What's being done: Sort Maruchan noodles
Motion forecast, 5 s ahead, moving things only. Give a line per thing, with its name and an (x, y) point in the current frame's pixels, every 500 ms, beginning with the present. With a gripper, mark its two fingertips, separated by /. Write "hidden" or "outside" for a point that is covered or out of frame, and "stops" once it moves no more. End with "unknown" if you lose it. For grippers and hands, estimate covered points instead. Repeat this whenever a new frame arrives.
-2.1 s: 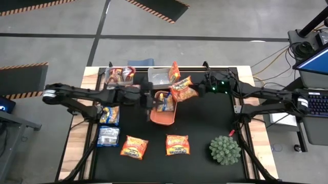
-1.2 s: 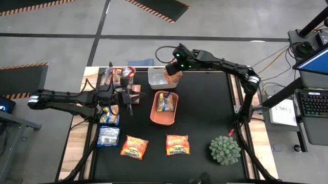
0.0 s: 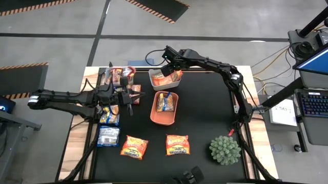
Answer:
red noodle packet: (132, 95) (132, 95) (132, 95) (132, 95) (132, 95) (132, 95) (132, 95) (132, 96) (133, 100) (135, 105) (137, 111)
left gripper: (145, 94)/(144, 95) (146, 95)/(145, 96) (144, 98)/(143, 100) (139, 102)/(137, 104) (133, 100)/(130, 103) (133, 100)/(129, 103) (133, 99)/(129, 103) (134, 98)/(131, 101) (135, 99)/(132, 102) (136, 103)/(134, 105) (138, 106)/(135, 108)
right gripper: (165, 72)/(170, 77) (162, 81)/(167, 87) (170, 89)/(173, 97) (177, 89)/(179, 98) (183, 82)/(185, 90) (185, 78)/(186, 86) (186, 74)/(186, 81) stops

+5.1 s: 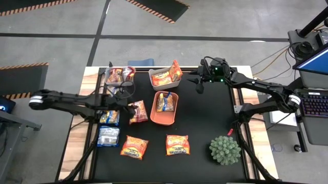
red noodle packet: (137, 112) (137, 112) (138, 111) (137, 110) (140, 107) (135, 92) (131, 78) (127, 69) (125, 68) stops
left gripper: (138, 106)/(135, 109) (134, 107)/(131, 113) (133, 108)/(130, 117) (135, 109)/(133, 113) (138, 104)/(137, 107) (134, 93)/(133, 96) (130, 81)/(129, 84) (127, 74)/(126, 77) (125, 73)/(124, 76) stops

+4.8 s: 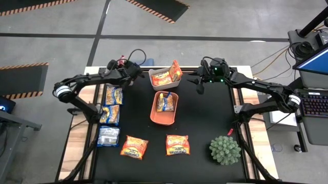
left gripper: (124, 73)/(122, 75) (126, 75)/(123, 77) (126, 74)/(123, 77) (129, 65)/(128, 68) (135, 65)/(133, 70) (133, 69)/(131, 74) (132, 72)/(130, 76) (134, 70)/(132, 75) (133, 72)/(130, 76) (131, 72)/(128, 76) (130, 73)/(127, 77)

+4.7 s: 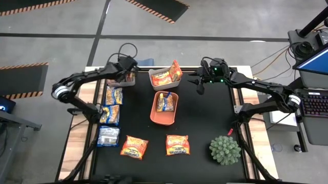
blue noodle packet: (114, 96) (114, 96) (114, 96) (114, 96) (114, 96) (114, 96) (113, 97) (114, 99) (122, 101) (137, 99) (152, 99)
left gripper: (131, 72)/(128, 76) (130, 74)/(127, 77) (130, 79)/(127, 83) (132, 86)/(129, 91) (129, 90)/(126, 97) (123, 92)/(119, 100) (119, 94)/(116, 101) (118, 98)/(115, 102) (124, 103)/(122, 105) (135, 103)/(134, 105) (149, 102)/(148, 105)
right gripper: (188, 75)/(187, 81) (188, 75)/(187, 81) (188, 75)/(187, 81) (188, 75)/(187, 81) (188, 74)/(187, 81) (188, 74)/(187, 80) (188, 74)/(187, 80) (188, 74)/(187, 80) (187, 73)/(187, 80) (185, 76)/(185, 82) (182, 84)/(182, 91)

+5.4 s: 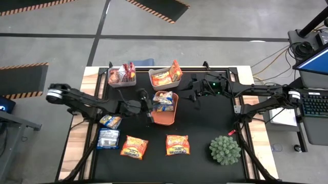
blue noodle packet: (163, 99) (164, 103) (165, 107) (165, 109) (164, 111) (164, 112) (163, 113) (163, 115) stops
left gripper: (159, 102)/(159, 105) (159, 104)/(159, 106) (159, 106)/(159, 109) (157, 110)/(157, 112) (156, 114)/(156, 116) (155, 116)/(155, 119) (154, 115)/(154, 118) (153, 108)/(154, 112) (153, 108)/(153, 112) (155, 114)/(155, 118) (156, 123)/(156, 127)
right gripper: (180, 90)/(180, 98) (180, 90)/(180, 98) (179, 91)/(180, 98) (177, 93)/(177, 100) (174, 96)/(175, 102) (172, 98)/(173, 104) (169, 101)/(170, 107) (168, 103)/(169, 109) (168, 106)/(169, 112) (170, 110)/(171, 116) (172, 128)/(175, 134)

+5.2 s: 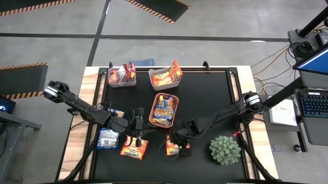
orange noodle packet: (178, 145) (181, 135) stops
left gripper: (157, 126)/(157, 130) (158, 127)/(158, 131) (166, 134)/(165, 138) (173, 139)/(173, 143) (174, 137)/(174, 142) (173, 136)/(173, 141) (173, 136)/(173, 141) (173, 137)/(173, 142) (173, 138)/(173, 143) stops
right gripper: (173, 135)/(176, 142) (178, 133)/(181, 139) (184, 130)/(186, 137) (193, 128)/(195, 136) (193, 128)/(195, 136) (190, 128)/(193, 135) (189, 129)/(191, 136) stops

